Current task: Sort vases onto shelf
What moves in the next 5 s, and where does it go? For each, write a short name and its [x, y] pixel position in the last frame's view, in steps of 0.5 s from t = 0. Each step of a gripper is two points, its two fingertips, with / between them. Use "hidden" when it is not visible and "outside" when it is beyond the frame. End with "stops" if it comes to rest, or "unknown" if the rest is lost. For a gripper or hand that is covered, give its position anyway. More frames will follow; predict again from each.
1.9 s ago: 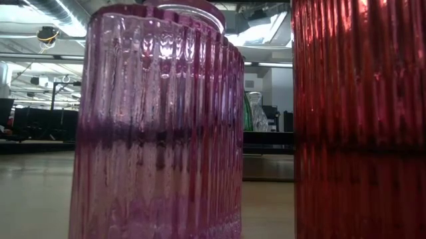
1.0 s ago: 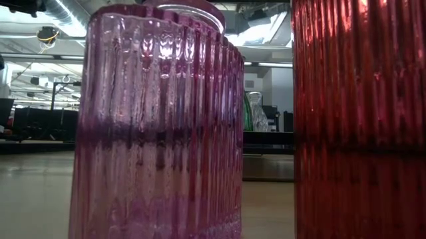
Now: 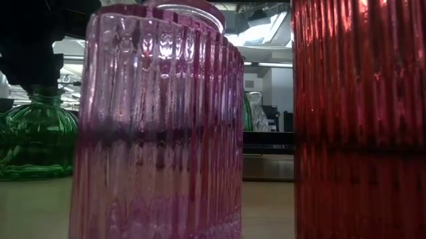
squat green glass vase: [40, 135] [30, 135] [29, 123] [63, 70] [97, 17] [116, 5] [129, 0] hidden hidden hidden hidden
left gripper: [33, 98]/[52, 97] [24, 98]/[42, 97] [17, 97]/[35, 97] outside outside outside outside outside outside outside outside

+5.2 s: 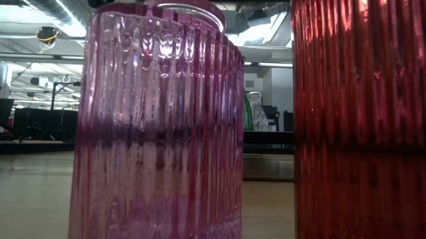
squat green glass vase: hidden hidden hidden hidden [288, 35] [292, 60] [298, 93] [279, 108] [275, 110] stops
right gripper: outside outside outside outside [281, 17]/[300, 23] [288, 44]/[305, 50] [294, 82]/[311, 85] [272, 98]/[290, 100] [269, 103]/[287, 105] stops

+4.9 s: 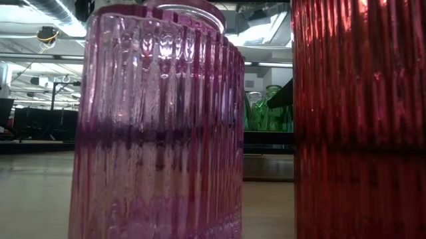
squat green glass vase: [274, 110] [272, 109] [267, 108] [267, 109] [267, 110] [268, 110] [269, 110] [270, 110] [268, 110] [272, 110] [289, 111]
tall green glass vase: [237, 100] [235, 100] [232, 100] [231, 100] hidden hidden hidden hidden hidden [233, 99] [254, 97]
right gripper: [267, 104]/[286, 106] [266, 102]/[284, 104] [263, 98]/[283, 101] [262, 101]/[283, 104] [264, 104]/[285, 106] [265, 106]/[287, 108] [265, 107]/[288, 109] [266, 109]/[290, 110] [268, 110]/[292, 111] [274, 110]/[298, 112] [293, 111]/[316, 113]

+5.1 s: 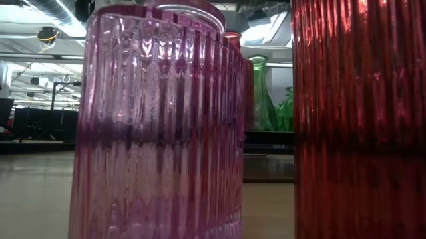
left gripper: outside outside outside outside outside [136, 83]/[163, 80] [170, 80]/[196, 76] [196, 83]/[223, 80] [200, 83]/[226, 80] [196, 83]/[220, 80] [183, 83]/[206, 80]

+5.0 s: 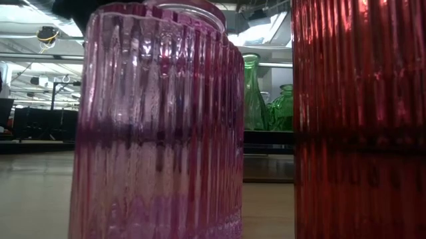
left gripper: [183, 83]/[206, 80] [163, 86]/[190, 83] [143, 86]/[170, 83] [123, 70]/[150, 66] [120, 53]/[146, 50] [123, 42]/[149, 39] outside outside outside outside outside

